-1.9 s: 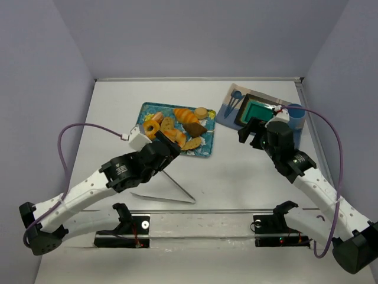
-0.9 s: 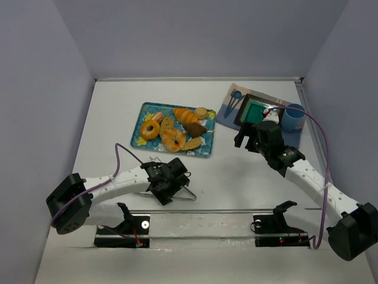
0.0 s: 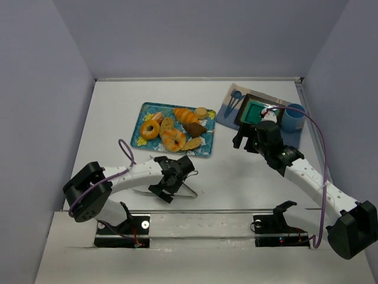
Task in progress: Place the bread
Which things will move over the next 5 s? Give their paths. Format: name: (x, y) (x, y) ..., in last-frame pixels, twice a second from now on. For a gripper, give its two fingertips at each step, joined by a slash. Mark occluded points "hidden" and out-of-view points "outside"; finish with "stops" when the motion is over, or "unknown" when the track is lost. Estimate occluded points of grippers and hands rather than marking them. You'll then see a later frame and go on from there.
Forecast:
metal tongs: (168, 183) (168, 182) (166, 183) (167, 181) (173, 177) (180, 167) (184, 151) (185, 150) (188, 153) (190, 155) (203, 145)
yellow bread slice: (191, 144) (191, 144) (191, 144) (191, 144) (191, 144) (191, 144) (191, 144) hidden hidden hidden (209, 130)
robot's left gripper: (172, 197)/(183, 181) (174, 198)/(185, 181) (172, 199)/(182, 183) (172, 196)/(181, 181) (172, 194)/(177, 189) (183, 175)/(190, 172) (174, 159)/(186, 159) (187, 162)/(198, 165) (183, 158)/(192, 163) (181, 162)/(188, 168) (184, 161)/(190, 165)

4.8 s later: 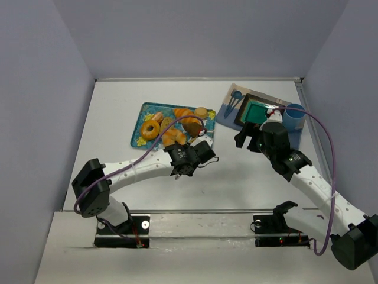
metal tongs: (190, 156) (218, 134) (241, 118) (253, 114) (255, 115) (238, 119) (207, 128) (181, 139) (181, 139) (183, 138) (190, 129)
yellow bread slice: (193, 143) (226, 117) (248, 99) hidden (271, 115) stops
dark brown croissant: (194, 129) hidden hidden (194, 129) (194, 129) hidden hidden (195, 129) (195, 129) (195, 127) (203, 120)
robot's left gripper: (181, 163)/(187, 167) (200, 152)/(206, 156) (245, 111)/(251, 114) (248, 117)/(253, 120) (245, 122)/(253, 127) (240, 126)/(246, 130) (200, 140)/(209, 142) (170, 147)/(181, 144) (174, 149)/(184, 146) (179, 148)/(186, 147) (182, 137)/(188, 136)
robot's right gripper: (236, 136)/(255, 139) (241, 133)/(260, 137) (259, 128)/(277, 137) (263, 128)/(281, 138) (261, 129)/(280, 139) (261, 129)/(280, 139) (259, 131)/(278, 140) stops

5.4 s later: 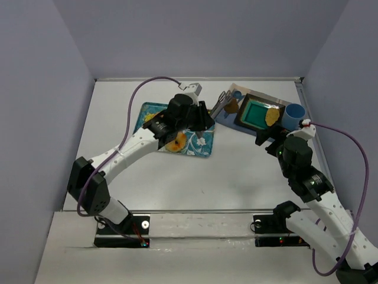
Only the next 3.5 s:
metal tongs: (214, 112) (246, 112) (246, 118) (239, 115) (231, 117) (210, 156) (197, 185) (195, 189)
dark brown croissant: (231, 106) (266, 110) (265, 118) (263, 119) stops
robot's left gripper: (209, 122)/(214, 122) (240, 119)/(245, 120) (238, 126)/(243, 127) (228, 122)/(237, 123) (221, 118)/(229, 119) (196, 165)/(205, 169) (185, 194)/(197, 198) (180, 178)/(201, 182)

